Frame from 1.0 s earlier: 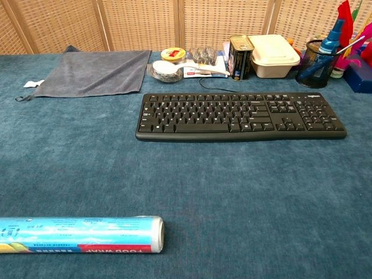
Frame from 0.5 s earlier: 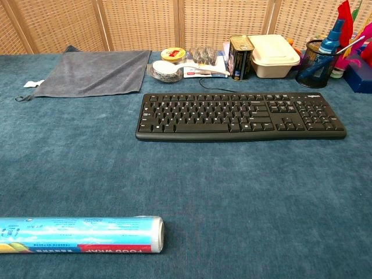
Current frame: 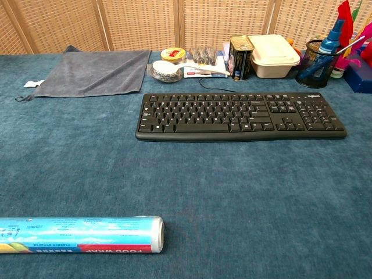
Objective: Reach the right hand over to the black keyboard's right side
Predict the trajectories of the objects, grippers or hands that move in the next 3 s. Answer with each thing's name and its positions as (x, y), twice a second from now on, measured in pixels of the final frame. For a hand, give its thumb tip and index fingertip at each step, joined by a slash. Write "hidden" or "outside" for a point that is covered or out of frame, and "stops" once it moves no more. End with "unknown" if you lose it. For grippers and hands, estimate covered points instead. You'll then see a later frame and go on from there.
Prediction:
right robot hand: outside (353, 106)/(320, 96) (320, 111)/(292, 113) (311, 120)/(287, 122) (313, 122)/(291, 124) (320, 105)/(295, 107) (359, 95)/(327, 77)

